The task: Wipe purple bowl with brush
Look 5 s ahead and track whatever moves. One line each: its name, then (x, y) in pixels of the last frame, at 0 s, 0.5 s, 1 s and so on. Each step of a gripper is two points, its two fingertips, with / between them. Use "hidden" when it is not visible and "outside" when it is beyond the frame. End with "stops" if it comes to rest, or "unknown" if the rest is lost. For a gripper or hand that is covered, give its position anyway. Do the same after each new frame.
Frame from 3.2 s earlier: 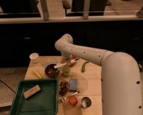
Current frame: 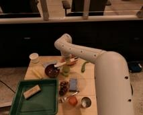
white brush: (66, 62) (63, 64) (59, 63) (55, 62) (53, 65) (55, 68) (55, 66) (52, 65) (53, 68) (56, 65) (54, 64)
dark purple bowl: (52, 71) (50, 72) stops
robot's right gripper: (68, 64)/(68, 63) (65, 65)/(65, 64) (63, 63)/(63, 63) (59, 63)/(58, 62) (56, 65)/(55, 64) (59, 67)/(59, 67) (61, 63)/(61, 63) (55, 64)/(55, 64) (56, 68)/(56, 68) (61, 64)/(60, 63) (56, 63)/(55, 62)

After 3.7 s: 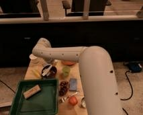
white brush: (50, 68) (55, 68) (56, 63) (53, 65) (51, 68) (56, 65) (53, 64) (51, 66) (57, 66) (55, 63) (52, 64)
robot's right gripper: (54, 66)/(54, 65) (59, 68)/(58, 67) (60, 63)/(59, 62) (54, 65)/(53, 64) (56, 67)/(56, 66) (61, 63)/(61, 63) (56, 63)/(55, 62) (54, 66)/(54, 65) (61, 64)/(60, 64) (57, 63)/(56, 63) (55, 64)/(54, 63)

